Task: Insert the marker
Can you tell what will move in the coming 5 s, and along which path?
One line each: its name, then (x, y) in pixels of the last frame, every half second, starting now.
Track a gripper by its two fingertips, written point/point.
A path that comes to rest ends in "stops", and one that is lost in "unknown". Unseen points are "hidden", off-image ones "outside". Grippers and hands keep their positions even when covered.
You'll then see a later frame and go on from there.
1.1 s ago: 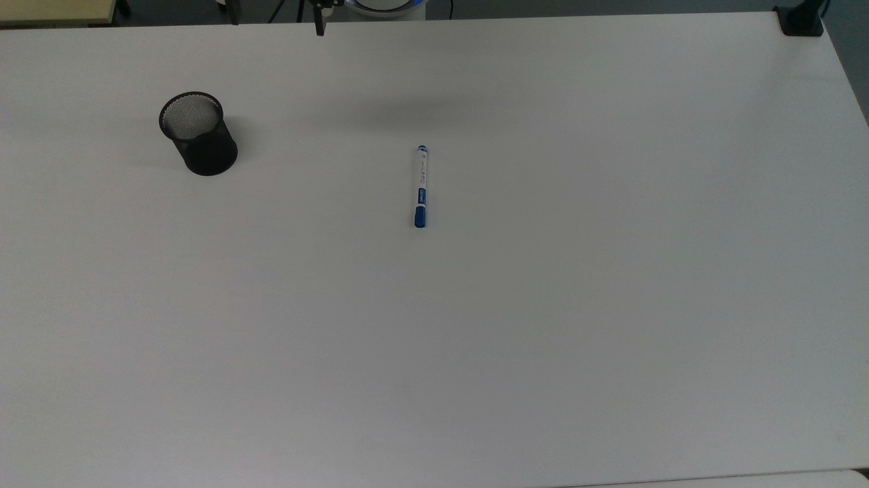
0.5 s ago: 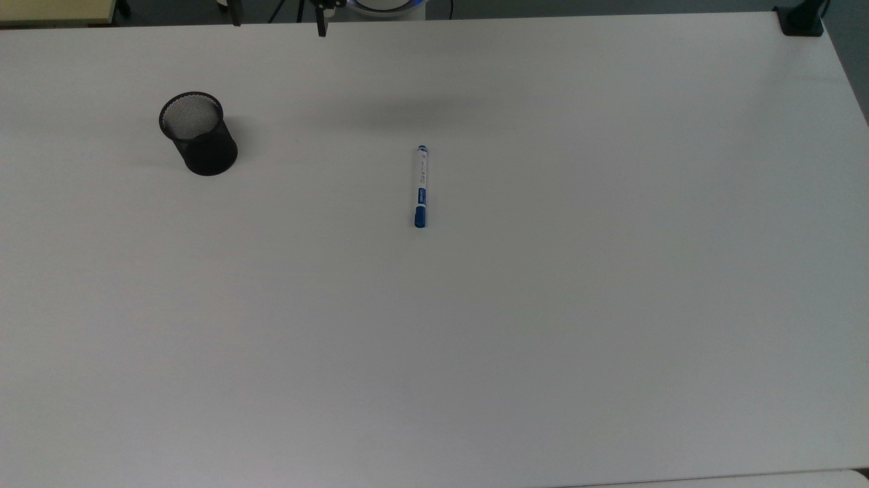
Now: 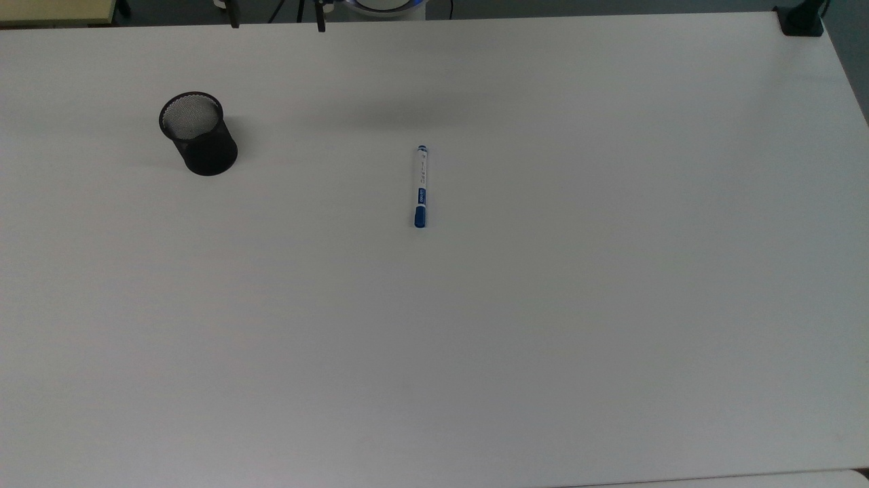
blue and white marker: (421, 187) (421, 187) (421, 187) (421, 187) (421, 187) (421, 187) (423, 187) (405, 170) (294, 112) (227, 98) (176, 95)
gripper: (242, 28)/(320, 32) (272, 52)/(344, 46) (319, 125)/(384, 123) (373, 173)/(429, 174) (398, 206)/(433, 209) (403, 211)/(436, 213) (419, 219)/(430, 220) (402, 208)/(413, 209) (282, 140)/(294, 144) (207, 114)/(219, 118) (135, 104)/(148, 109)

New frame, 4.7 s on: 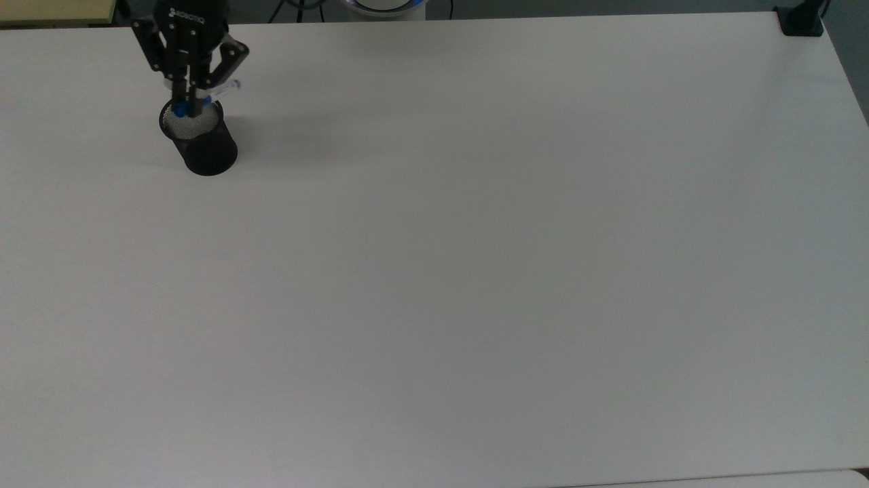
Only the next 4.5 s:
blue and white marker: (208, 98) (157, 94) (163, 123) (177, 123) (174, 124) (190, 134) stops
gripper: (181, 114)/(193, 118) (130, 103)/(142, 108) (142, 133)/(154, 137) (160, 131)/(172, 135) (151, 124)/(176, 132) (141, 118)/(176, 130) (121, 101)/(176, 122) (118, 79)/(176, 104) (201, 31)/(266, 58) (245, 42)/(317, 62)

